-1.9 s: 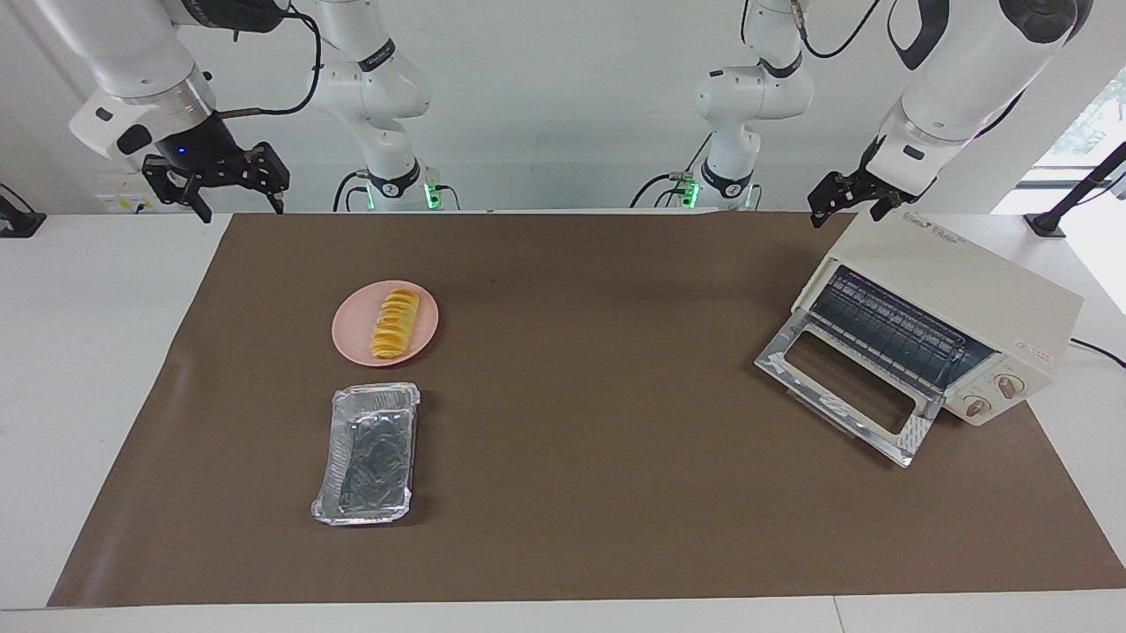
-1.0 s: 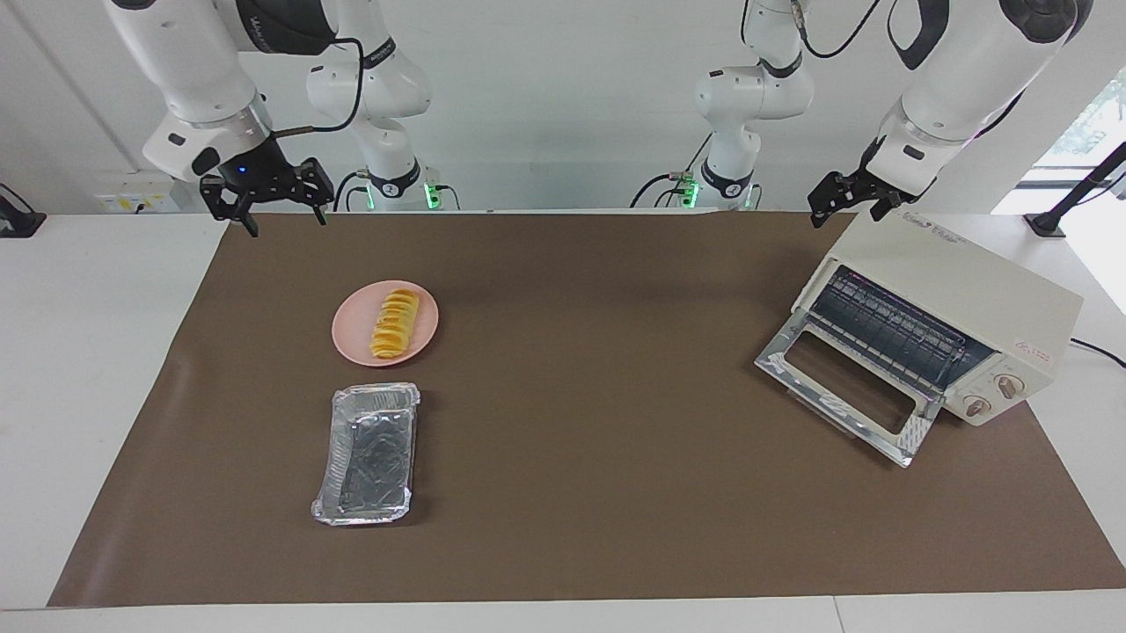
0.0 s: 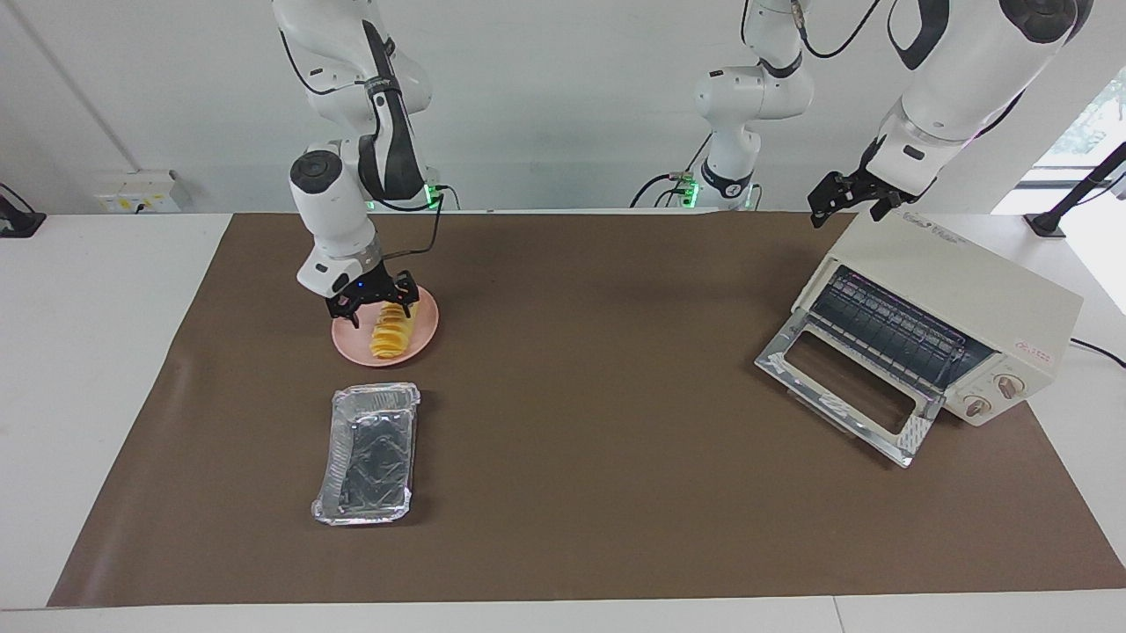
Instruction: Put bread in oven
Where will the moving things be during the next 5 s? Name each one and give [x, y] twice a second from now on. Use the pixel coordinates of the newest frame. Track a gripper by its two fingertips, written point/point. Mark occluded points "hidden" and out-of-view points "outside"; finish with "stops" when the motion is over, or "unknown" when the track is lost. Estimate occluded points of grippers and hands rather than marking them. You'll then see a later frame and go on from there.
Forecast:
yellow ridged bread loaf: [394, 324] [395, 324] [396, 324] [396, 325] [375, 325] [366, 364] [371, 433] [375, 457] stops
robot's right gripper: [358, 324]/[405, 315] [373, 333]/[419, 323] [387, 333]/[407, 329] [393, 332]/[399, 331] [371, 333]/[378, 331] [359, 381]/[366, 379] [363, 447]/[370, 445] [367, 469]/[374, 467] [346, 468]/[382, 459] [297, 460]/[357, 445] [291, 473]/[345, 459]

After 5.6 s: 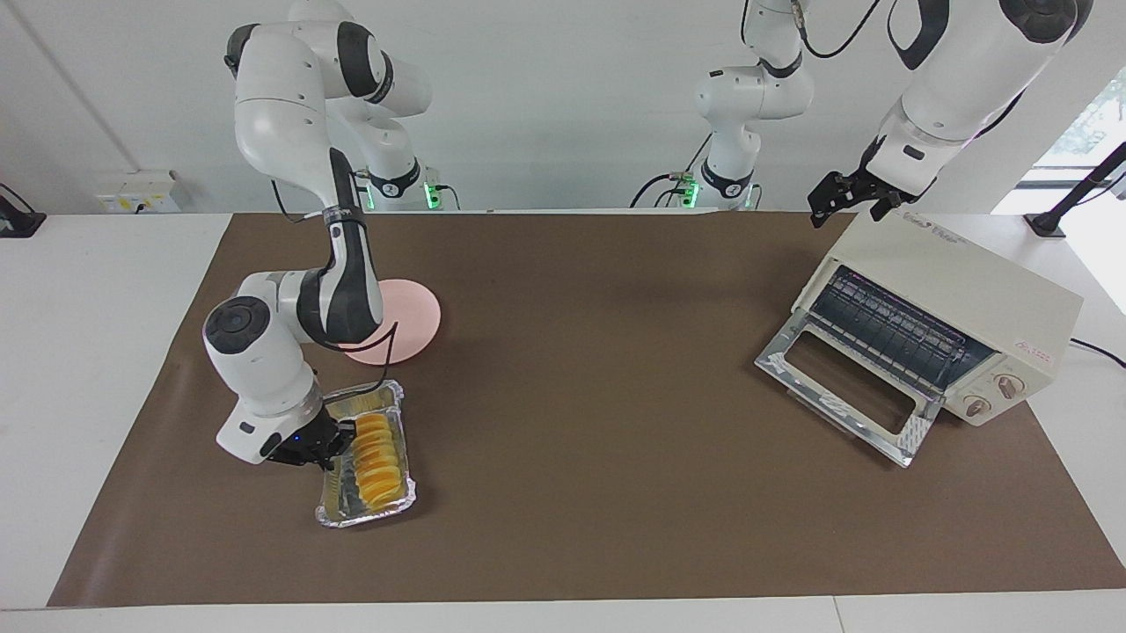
yellow ridged bread loaf: [375, 459] [381, 446] [487, 412] [596, 399] [615, 396] stops
aluminium foil tray: [366, 454] [376, 439] [485, 405] [595, 390] [615, 388] stops
robot's left gripper: [819, 222]/[875, 216] [819, 222]/[875, 216] [819, 222]/[875, 216] [819, 222]/[875, 216] [819, 222]/[875, 216] [819, 222]/[875, 216] [820, 224]/[876, 218] [816, 227]/[872, 221] [737, 241]/[795, 241] [577, 328]/[632, 329] [541, 367]/[591, 367]
robot's right gripper: [325, 468]/[329, 466] [326, 452]/[327, 452] [434, 412]/[434, 412] [554, 389]/[554, 389] [574, 390]/[575, 390] [564, 385]/[588, 385] [489, 378]/[540, 385] [350, 381]/[409, 376] [224, 318]/[290, 306] [200, 249]/[268, 237] [198, 238]/[265, 228]

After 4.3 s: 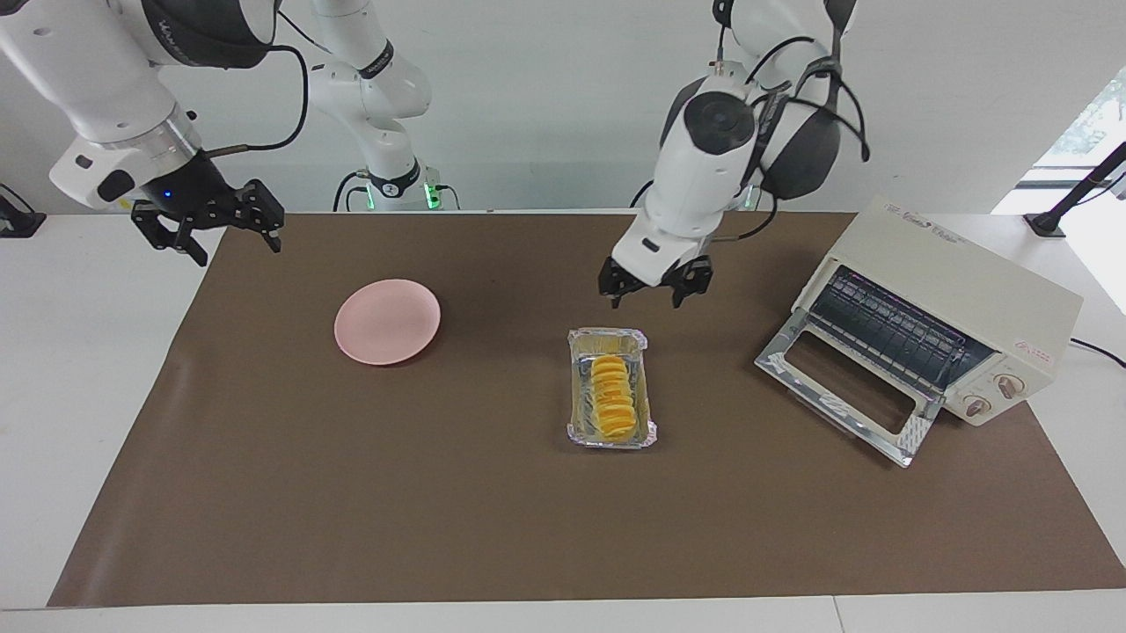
yellow ridged bread loaf: [612, 397] [612, 397] [612, 397] [612, 397] [666, 393] [769, 385] [865, 377] [881, 356] [884, 339] [886, 332] [887, 329]
aluminium foil tray: [611, 387] [611, 387] [611, 387] [611, 387] [665, 384] [769, 378] [867, 371] [880, 351] [884, 336] [886, 330] [887, 327]
robot's left gripper: [616, 305]/[672, 304] [544, 362]/[595, 362] [543, 379]/[593, 379] [556, 384]/[582, 383] [581, 377]/[582, 377] [680, 364]/[681, 364] [829, 385]/[830, 385] [833, 367]/[833, 366] [851, 349]/[851, 349] [854, 341]/[855, 341] [856, 340]/[858, 337]
robot's right gripper: [206, 261]/[274, 249] [200, 239]/[267, 228] [189, 231]/[258, 222] [187, 213]/[257, 205] [190, 221]/[259, 213] stops

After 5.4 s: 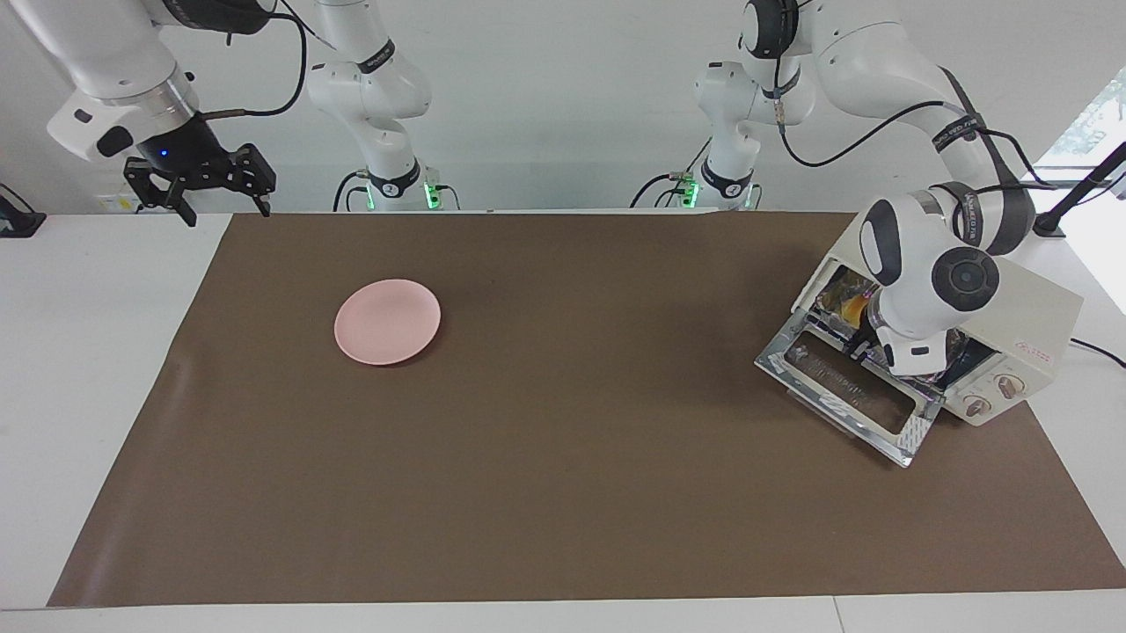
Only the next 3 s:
robot's left gripper: [852, 349]/[866, 331] [863, 366]/[895, 327] [859, 314]/[903, 286] [800, 247]/[855, 235] [799, 226]/[854, 218] [797, 231]/[852, 225] [797, 235]/[852, 229]

